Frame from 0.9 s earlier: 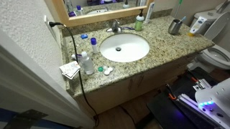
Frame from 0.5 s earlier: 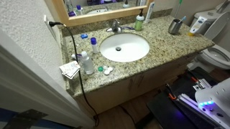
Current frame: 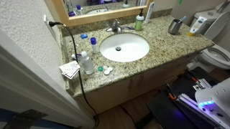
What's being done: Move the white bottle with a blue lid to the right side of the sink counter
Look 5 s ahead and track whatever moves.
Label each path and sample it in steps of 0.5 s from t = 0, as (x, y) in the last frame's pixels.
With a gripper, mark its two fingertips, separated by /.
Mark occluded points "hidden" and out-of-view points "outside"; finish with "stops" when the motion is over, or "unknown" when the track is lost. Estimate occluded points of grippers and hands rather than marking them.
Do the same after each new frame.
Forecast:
gripper: outside outside/(149, 2) outside/(144, 7) (120, 4)/(119, 13) (116, 11)/(116, 20) (104, 26)/(104, 34) (100, 27)/(99, 36) (93, 32)/(91, 40) (93, 35)/(91, 43) (95, 38)/(93, 46) (94, 41)/(93, 45)

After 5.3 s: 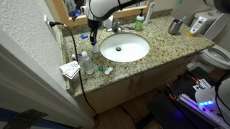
white bottle with blue lid: (95, 45) (98, 31) (112, 17) (127, 15) (141, 13) (151, 9) (156, 8) (157, 10) (156, 13) (156, 16) (154, 18)
gripper: (94, 41)/(93, 45) (97, 26)/(96, 30) (113, 10)/(110, 14) (124, 8)/(121, 10) (142, 9)/(138, 11) (156, 6)/(151, 6) (158, 6)/(154, 5) (170, 4)/(165, 3) (168, 8)/(163, 7) (160, 14)/(155, 13) (157, 18)/(154, 17)

